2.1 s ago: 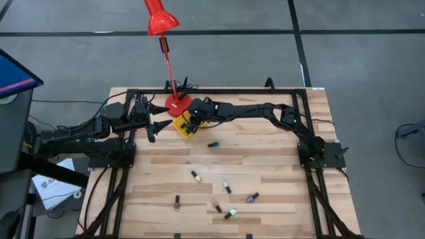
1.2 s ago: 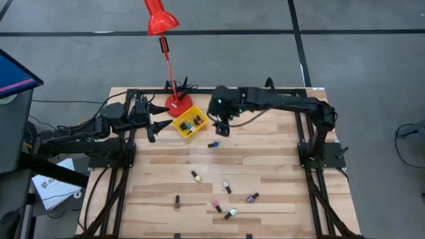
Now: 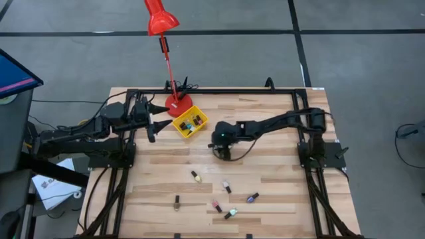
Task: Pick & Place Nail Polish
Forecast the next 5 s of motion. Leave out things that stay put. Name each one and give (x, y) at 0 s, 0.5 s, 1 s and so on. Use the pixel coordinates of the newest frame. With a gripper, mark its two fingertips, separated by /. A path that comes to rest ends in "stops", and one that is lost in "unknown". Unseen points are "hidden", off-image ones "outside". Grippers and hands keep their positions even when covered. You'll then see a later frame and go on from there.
blue nail polish bottle: (213, 145) (213, 145) (211, 143) (194, 117) (186, 124) (187, 127) stops
robot's right gripper: (213, 150)/(213, 141) (213, 149)/(213, 143) (211, 147)/(212, 143) (192, 119)/(193, 115) (185, 119)/(187, 116) (187, 125)/(189, 121) (188, 127)/(190, 122) (192, 119)/(194, 112) (232, 145)/(232, 136) (255, 183)/(253, 173) (252, 203)/(250, 193)

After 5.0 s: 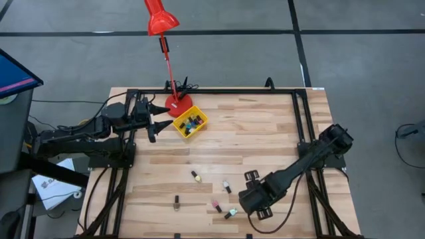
purple nail polish bottle: hidden hidden hidden hidden (230, 153) (201, 122) (192, 122) stops
robot's left gripper: (170, 110)/(173, 120) (170, 110)/(173, 120) (170, 110)/(173, 120) (170, 110)/(173, 120) (170, 110)/(173, 120) (170, 109)/(173, 120) (170, 109)/(172, 119) (170, 109)/(172, 119) (170, 109)/(172, 120) (170, 109)/(172, 119) (172, 118)/(172, 129)
robot's right gripper: (252, 203)/(249, 193) (257, 203)/(255, 194) (256, 199)/(255, 194) (253, 194)/(252, 192) (234, 156)/(234, 154) (202, 118)/(203, 116) (194, 118)/(194, 117) (196, 118)/(196, 117) (195, 120)/(196, 119) (196, 120)/(197, 118) (195, 116)/(197, 109)

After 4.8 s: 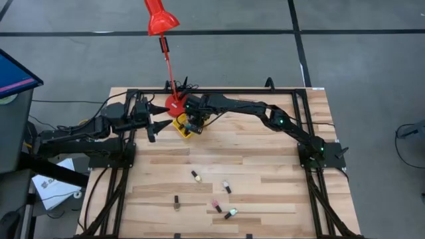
taupe nail polish bottle: (177, 203) (177, 203) (177, 203) (177, 203) (177, 203) (177, 203) (178, 201) (186, 179) (188, 137) (188, 122) (189, 127)
robot's left gripper: (170, 109)/(172, 120) (174, 144)/(170, 155) (171, 184)/(161, 192) (179, 195)/(169, 202) (183, 198)/(172, 204) (180, 199)/(172, 203) (178, 200)/(175, 201) (186, 177)/(185, 179) (188, 125)/(188, 127) (186, 123)/(187, 125) (187, 127)/(187, 129)
robot's right gripper: (195, 122)/(197, 117) (211, 104)/(214, 95) (228, 109)/(230, 101) (229, 115)/(231, 107) (229, 115)/(231, 107) (229, 115)/(231, 107) (229, 115)/(231, 107) (247, 95)/(247, 88) (290, 80)/(292, 76) (296, 88)/(297, 86) (296, 92)/(296, 90)

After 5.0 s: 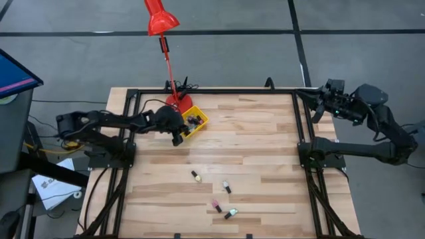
pale yellow nail polish bottle: (196, 177) (196, 177) (196, 177) (196, 177) (196, 177) (196, 177) (196, 177) (196, 177) (196, 174) (196, 169) (190, 135)
robot's left gripper: (187, 127)/(187, 129) (186, 126)/(188, 130) (190, 128)/(189, 139) (196, 160)/(191, 169) (197, 172)/(190, 180) (197, 173)/(190, 181) (196, 173)/(191, 179) (195, 174)/(194, 176) (195, 174)/(193, 175) (195, 167)/(194, 169) (188, 134)/(188, 136)
robot's right gripper: (296, 92)/(296, 90) (296, 92)/(296, 90) (295, 92)/(296, 91) (286, 106)/(286, 104) (276, 122)/(276, 122) (270, 135)/(270, 135) (267, 141)/(267, 141) stops

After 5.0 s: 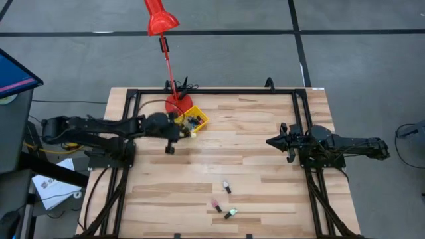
pale yellow nail polish bottle: (190, 135) (182, 116) (182, 119) (183, 122) stops
robot's left gripper: (188, 134)/(188, 136) (179, 116)/(180, 118) (180, 122)/(180, 124) (180, 121)/(180, 124) (184, 117)/(185, 123) (195, 152)/(190, 161) (211, 180)/(205, 189) (216, 202)/(208, 209) (217, 204)/(209, 210) (217, 203)/(211, 209) (215, 202)/(212, 205)

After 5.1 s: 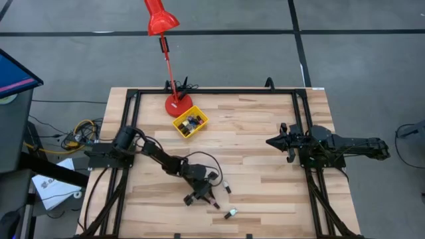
pink nail polish bottle: (214, 203) (211, 157) (197, 121) (191, 118) stops
robot's left gripper: (214, 199)/(212, 202) (209, 161)/(208, 165) (193, 114)/(195, 117) (187, 116)/(189, 119) (185, 118)/(187, 121) (186, 117)/(190, 124) (180, 102)/(186, 109) (160, 101)/(162, 104) (163, 118)/(163, 118) (165, 133)/(165, 133) (161, 133)/(161, 133)
robot's right gripper: (266, 141)/(266, 141) (266, 141)/(266, 141) (266, 141)/(266, 141) (266, 140)/(266, 140) (266, 140)/(266, 140) (266, 140)/(266, 140) (267, 138)/(267, 138) (247, 147)/(247, 147) (231, 167)/(231, 167) (231, 177)/(231, 177) (229, 185)/(235, 179)

